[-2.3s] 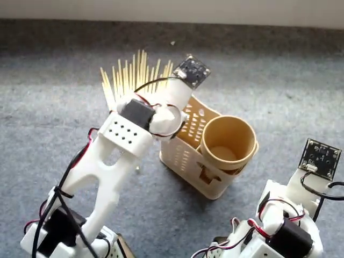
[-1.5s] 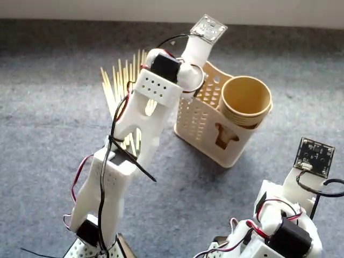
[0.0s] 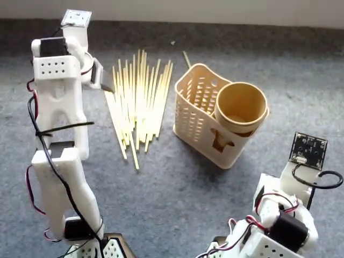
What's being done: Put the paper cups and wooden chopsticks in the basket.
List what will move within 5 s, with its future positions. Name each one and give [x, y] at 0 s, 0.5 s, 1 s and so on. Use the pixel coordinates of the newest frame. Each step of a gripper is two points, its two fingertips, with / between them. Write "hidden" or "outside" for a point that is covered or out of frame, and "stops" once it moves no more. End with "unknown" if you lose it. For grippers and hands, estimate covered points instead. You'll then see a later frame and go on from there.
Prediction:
wooden chopsticks: [137, 104] [137, 104] [137, 104] [139, 102] [144, 99] [141, 95] [132, 79] [136, 67] [150, 63] [166, 61] [178, 63]
left gripper: [81, 92]/[114, 92] [109, 108]/[149, 108] [112, 108]/[154, 108] [121, 108]/[151, 111] [135, 106]/[145, 109] [132, 100]/[141, 103] [121, 79]/[130, 82] [129, 60]/[138, 63] [153, 48]/[161, 52] [180, 39]/[189, 43] [207, 13]/[217, 16]

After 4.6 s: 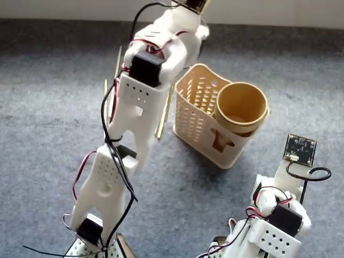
wooden chopsticks: [169, 60] [180, 64] [187, 77] [188, 85] [188, 93] [187, 111] [188, 123] [188, 129] stops
left gripper: [186, 37]/[194, 41] [212, 7]/[223, 10] [229, 8]/[241, 11] [231, 10]/[243, 13] [228, 14]/[240, 17] [218, 30]/[230, 35] [208, 45]/[220, 50] [198, 58]/[214, 64] [135, 13]/[152, 15] [101, 84]/[111, 86] [114, 149]/[123, 152]
right gripper: [268, 196]/[260, 193] [268, 196]/[260, 193] [268, 196]/[260, 193] [268, 196]/[260, 193] [268, 196]/[260, 193] [268, 196]/[260, 193] [268, 196]/[260, 193] [268, 196]/[260, 193] [268, 196]/[260, 193] [268, 196]/[260, 193] [277, 187]/[270, 185]

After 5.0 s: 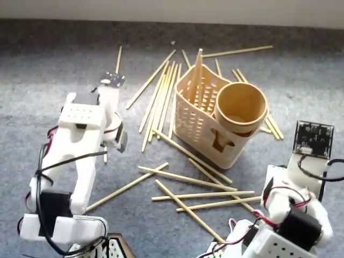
beige perforated basket: [216, 117] [215, 118] [214, 118] [213, 119] [213, 119] [213, 119] [213, 119] [212, 119] [209, 115] [192, 101] [115, 74]
stack of brown paper cups: [240, 109] [239, 110] [237, 112] [236, 113] [236, 113] [236, 113] [236, 113] [236, 113] [232, 109] [216, 96] [144, 72]
wooden chopsticks: [188, 129] [188, 129] [188, 129] [188, 129] [188, 129] [188, 129] [188, 129] [188, 129] [187, 129] [185, 128] [176, 127]
left gripper: [114, 149]/[123, 152] [116, 147]/[124, 150] [119, 147]/[127, 149] [125, 129]/[138, 132] [133, 101]/[154, 105] [141, 72]/[170, 77] [155, 79]/[184, 87] [166, 90]/[187, 97] [172, 95]/[184, 100] [158, 89]/[164, 91] [79, 72]/[85, 73]
right gripper: [277, 187]/[270, 185] [277, 158]/[269, 156] [267, 158]/[259, 157] [261, 164]/[253, 164] [258, 175]/[250, 175] [255, 186]/[247, 186] [254, 188]/[246, 188] stops

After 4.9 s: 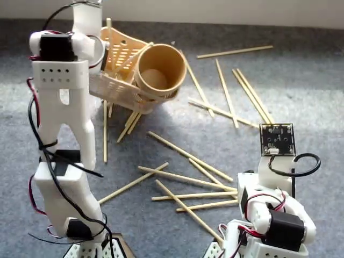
beige perforated basket: [129, 71] [58, 84] [40, 111] [46, 116] [46, 113] [46, 113] [46, 113] [46, 113] [50, 114] [62, 118] [69, 121]
stack of brown paper cups: [160, 73] [82, 70] [53, 84] [52, 88] [51, 86] [51, 86] [51, 86] [51, 86] [56, 85] [71, 82] [76, 83]
left gripper: [95, 69]/[100, 70] [17, 85]/[23, 85] [0, 114]/[3, 113] [2, 119]/[9, 116] [0, 98]/[13, 92] outside [0, 109]/[4, 105] outside outside [31, 170]/[43, 168] outside

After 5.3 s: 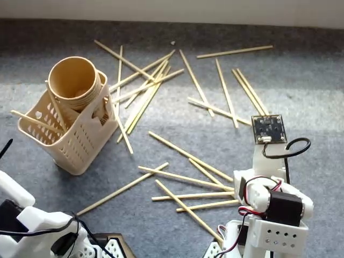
beige perforated basket: [71, 122] [78, 124] [85, 126] [96, 127] [98, 127] [88, 127] stops
stack of brown paper cups: [75, 84] [78, 87] [82, 89] [93, 90] [95, 89] [80, 90] stops
left gripper: outside outside outside [66, 179]/[76, 181] [48, 157]/[58, 158] outside [10, 80]/[19, 76] [39, 135]/[49, 134] [56, 150]/[72, 150] [54, 114]/[78, 112] [51, 78]/[83, 74]
right gripper: [248, 183]/[240, 184] [248, 183]/[240, 184] [248, 183]/[240, 184] [248, 183]/[240, 184] [248, 183]/[240, 184] [249, 175]/[241, 176] [241, 157]/[233, 159] [230, 160]/[224, 165] [226, 167]/[220, 173] [224, 170]/[217, 174] [222, 172]/[214, 176]

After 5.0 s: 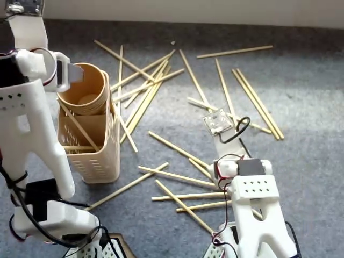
beige perforated basket: [90, 127] [89, 127] [84, 127] [60, 141] [48, 147] [44, 143] [43, 143] [47, 142] [51, 142] [55, 143] [58, 140]
stack of brown paper cups: [82, 90] [81, 90] [71, 92] [35, 110] [20, 116] [16, 111] [15, 111] [18, 109] [20, 111] [21, 116] [28, 108]
left gripper: [51, 78]/[83, 74] [56, 89]/[75, 87] [51, 100]/[59, 99] [15, 122]/[23, 119] [1, 122]/[11, 117] outside outside [39, 189]/[48, 190] [45, 187]/[54, 189] [63, 186]/[71, 188] [73, 187]/[81, 190]

